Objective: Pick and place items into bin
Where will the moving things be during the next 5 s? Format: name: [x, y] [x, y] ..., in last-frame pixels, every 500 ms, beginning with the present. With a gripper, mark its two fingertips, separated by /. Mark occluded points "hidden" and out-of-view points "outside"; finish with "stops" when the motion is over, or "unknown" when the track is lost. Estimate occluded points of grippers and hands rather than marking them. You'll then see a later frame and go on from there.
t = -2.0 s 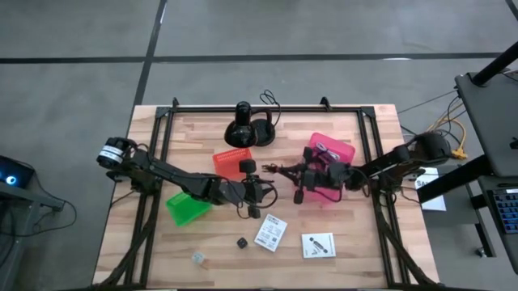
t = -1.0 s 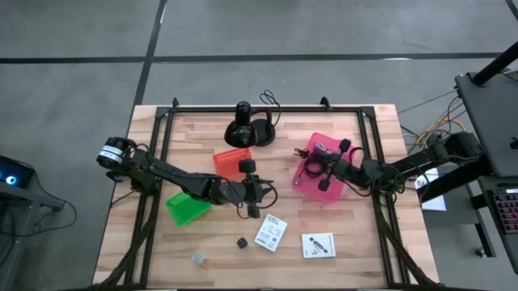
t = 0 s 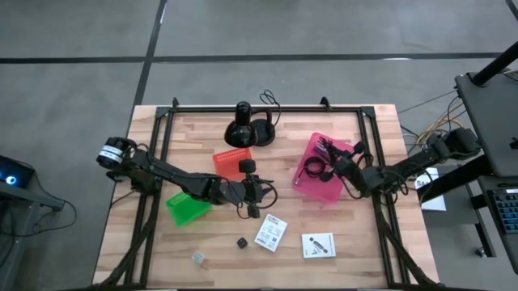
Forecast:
red and black cable bundle: [324, 145] [325, 150] [327, 155] [326, 156] [324, 156] [323, 158] [320, 161] [316, 163] [307, 170] stops
robot's right gripper: [326, 144]/[326, 144] [326, 144]/[326, 144] [321, 153]/[322, 153] [324, 153]/[324, 152] [319, 158]/[319, 157] [318, 158]/[319, 156] [316, 161]/[320, 153] [315, 161]/[319, 153] [313, 160]/[317, 151] [309, 162]/[313, 152] [306, 177]/[306, 170]

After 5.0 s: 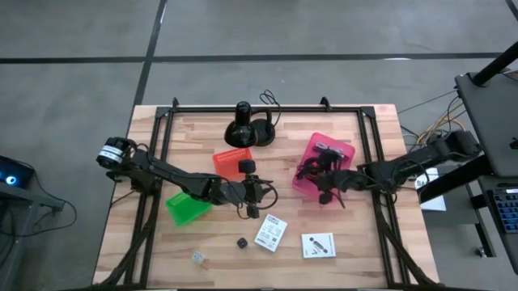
robot's left gripper: [272, 181]/[273, 185] [272, 181]/[273, 185] [272, 181]/[273, 185] [272, 181]/[273, 185] [272, 181]/[272, 185] [272, 181]/[272, 185] [274, 186]/[274, 192] [271, 187]/[272, 202] [246, 220]/[253, 228] [223, 239]/[233, 245] [203, 259]/[216, 263]
robot's right gripper: [306, 177]/[306, 170] [304, 170]/[304, 167] [309, 175]/[309, 174] [304, 164]/[304, 163] [304, 169]/[305, 167] [311, 181]/[310, 180] stops

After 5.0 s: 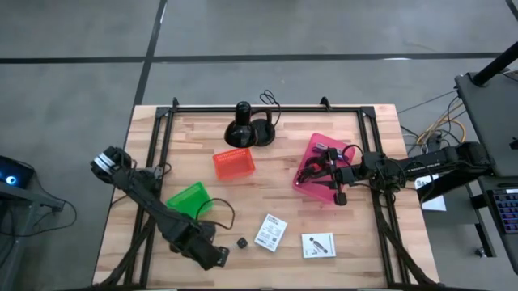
small grey cube: hidden hidden hidden hidden hidden hidden hidden hidden [227, 255] [219, 240] [210, 225]
robot's left gripper: [203, 259]/[216, 263] [193, 255]/[206, 260] [191, 257]/[204, 263] [190, 254]/[202, 261] [193, 258]/[205, 264] [193, 257]/[204, 264] [191, 254]/[202, 260] [195, 260]/[200, 265] [220, 247]/[224, 253] [217, 213]/[221, 220] [200, 201]/[204, 208]

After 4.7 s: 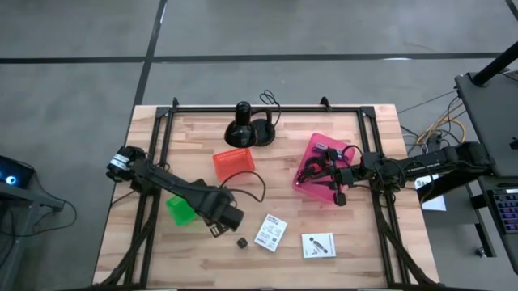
small grey cube: [215, 231] [206, 221] [198, 210] [197, 209] [196, 208] [195, 207] [195, 208] [195, 208] hidden hidden hidden
robot's left gripper: [208, 206]/[211, 213] [196, 198]/[200, 204] [189, 197]/[194, 202] [188, 198]/[195, 204] [189, 198]/[197, 205] [215, 197]/[223, 205] [256, 218]/[262, 226] [247, 229]/[255, 238] [242, 233]/[250, 243] [239, 239]/[247, 248] [240, 237]/[248, 246]

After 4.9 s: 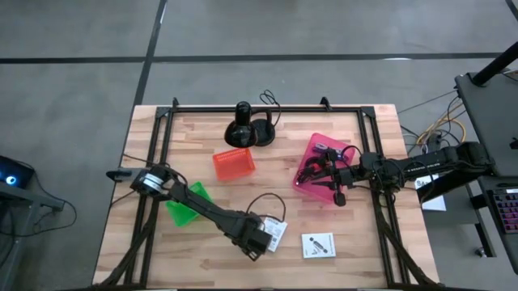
small black cube: hidden hidden [244, 250] [239, 262] [224, 252] [206, 234] hidden hidden hidden hidden hidden
robot's left gripper: [239, 237]/[247, 246] [240, 238]/[247, 247] [239, 241]/[244, 247] [236, 248]/[238, 255] [210, 233]/[214, 239] [193, 215]/[198, 221] [183, 210]/[188, 215] [182, 213]/[187, 218] [180, 212]/[188, 220] [184, 207]/[194, 217] [221, 191]/[229, 203]

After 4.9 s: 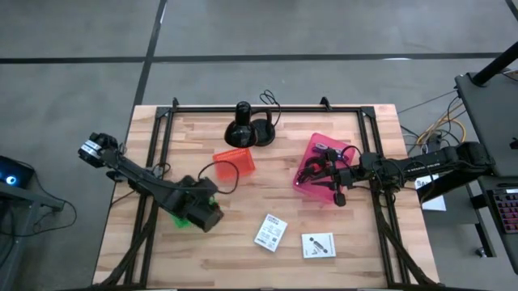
robot's left gripper: [208, 193]/[217, 204] [262, 198]/[265, 215] [269, 241]/[262, 258] [268, 242]/[261, 257] [267, 212]/[266, 228] [264, 205]/[264, 220] [263, 208]/[262, 215] [262, 211]/[262, 211] [258, 203]/[258, 203] stops
robot's right gripper: [310, 183]/[309, 182] [310, 183]/[309, 182] [310, 183]/[309, 182] [310, 183]/[309, 182] [335, 217]/[334, 215] [332, 218]/[331, 216] [332, 218]/[331, 216] [344, 224]/[342, 223] [330, 223]/[329, 222] [327, 223]/[325, 222] [308, 213]/[308, 213]

